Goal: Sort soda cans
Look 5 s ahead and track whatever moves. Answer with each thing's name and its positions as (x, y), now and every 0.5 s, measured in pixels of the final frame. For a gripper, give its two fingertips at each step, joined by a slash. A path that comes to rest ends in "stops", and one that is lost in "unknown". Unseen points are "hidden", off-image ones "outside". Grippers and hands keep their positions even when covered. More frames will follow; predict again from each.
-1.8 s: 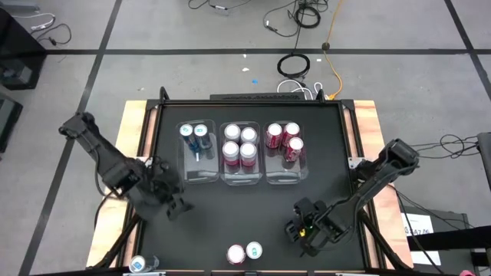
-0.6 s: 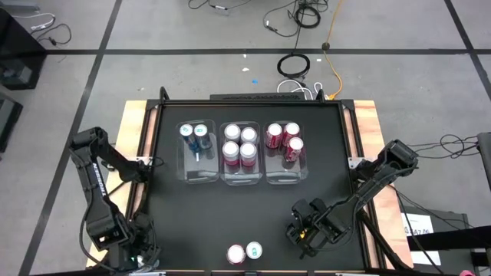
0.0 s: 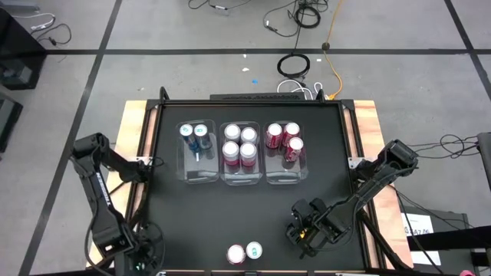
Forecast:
silver and blue slim can: (143, 264) (143, 264) (143, 264) (143, 264) (143, 264) (153, 255) (162, 246) (173, 235) (184, 216) (197, 184) (195, 168)
left gripper: (138, 274)/(159, 267) (136, 272)/(156, 264) (137, 272)/(155, 263) (137, 271)/(153, 261) (138, 271)/(152, 259) (148, 262)/(160, 250) (158, 253)/(169, 240) (170, 243)/(179, 229) (181, 223)/(189, 208) (188, 190)/(193, 175) (189, 174)/(194, 159)
right gripper: (294, 243)/(287, 228) (292, 242)/(285, 227) (292, 241)/(285, 226) (291, 240)/(284, 226) (291, 240)/(284, 225) (291, 240)/(284, 225) (291, 240)/(284, 225) (291, 240)/(284, 225) (291, 240)/(284, 225) (289, 239)/(282, 224) (285, 236)/(279, 220)

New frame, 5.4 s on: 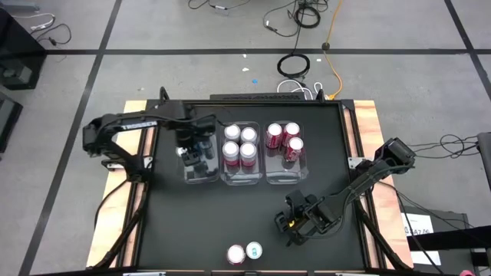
left gripper: (188, 166)/(194, 151) (189, 165)/(194, 151) (188, 164)/(194, 150) (188, 164)/(194, 149) (188, 163)/(194, 149) (187, 164)/(193, 149) (186, 166)/(193, 150) (186, 165)/(194, 149) (186, 164)/(196, 145) (189, 161)/(200, 142) (194, 176)/(207, 158)

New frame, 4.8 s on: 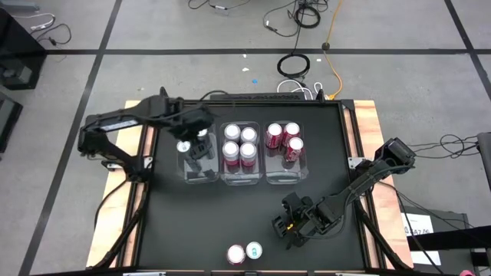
left gripper: (192, 159)/(205, 142) (198, 201)/(210, 183) (203, 209)/(210, 190) (207, 215)/(213, 197) (214, 225)/(216, 207) (221, 225)/(222, 208) stops
right gripper: (279, 236)/(273, 221) (281, 238)/(274, 223) (285, 242)/(278, 228) (286, 246)/(280, 230) (282, 248)/(277, 231) (280, 248)/(275, 230) (276, 245)/(272, 228) (270, 250)/(266, 231) (264, 253)/(260, 234) (258, 257)/(255, 237) (254, 258)/(251, 239)

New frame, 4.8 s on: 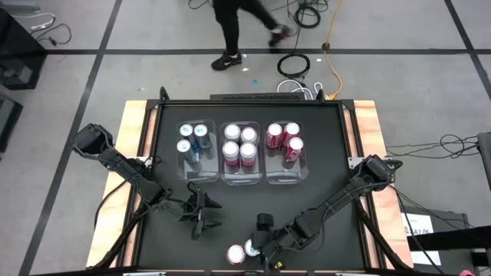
silver and blue slim can: (252, 248) (252, 248) (255, 237) (244, 211) (219, 183) (203, 160) (203, 158) (203, 155) stops
left gripper: (222, 224)/(222, 206) (222, 224)/(222, 206) (222, 224)/(222, 206) (218, 221)/(219, 203) (205, 210)/(207, 192) (194, 200)/(196, 182) (190, 195)/(192, 177) stops
right gripper: (255, 258)/(252, 238) (254, 257)/(251, 240) (256, 246)/(253, 229) (245, 220)/(243, 203) (220, 192)/(219, 175) (203, 169)/(204, 153) (203, 166)/(204, 150) (203, 163)/(204, 147) (203, 164)/(205, 146) (203, 164)/(205, 144) (213, 169)/(214, 149)

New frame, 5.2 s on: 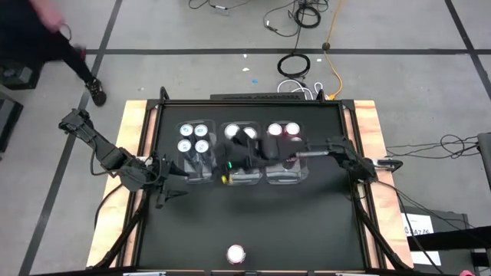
right gripper: (219, 172)/(219, 153) (245, 244)/(239, 225) (261, 265)/(254, 248) (257, 273)/(251, 255) (247, 273)/(245, 254) (236, 267)/(239, 247) (232, 264)/(239, 245) (232, 263)/(239, 246) (232, 259)/(238, 243) (232, 237)/(236, 221) (243, 198)/(245, 181)

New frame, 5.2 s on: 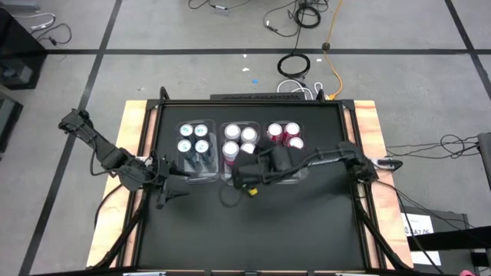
left gripper: (190, 192)/(191, 174) (190, 191)/(191, 172) (190, 188)/(190, 171) (190, 186)/(190, 168) (190, 186)/(190, 167) (190, 186)/(190, 167) (190, 186)/(190, 167) (190, 186)/(190, 167) (191, 183)/(190, 164) (191, 180)/(190, 161) (192, 177)/(190, 158)
right gripper: (247, 185)/(249, 168) (253, 173)/(254, 156) (266, 169)/(267, 153) (274, 165)/(275, 148) (274, 162)/(275, 145) (274, 162)/(275, 144) (274, 163)/(275, 144) (274, 163)/(275, 143) (282, 163)/(282, 143) (291, 163)/(290, 143) (299, 163)/(298, 143)

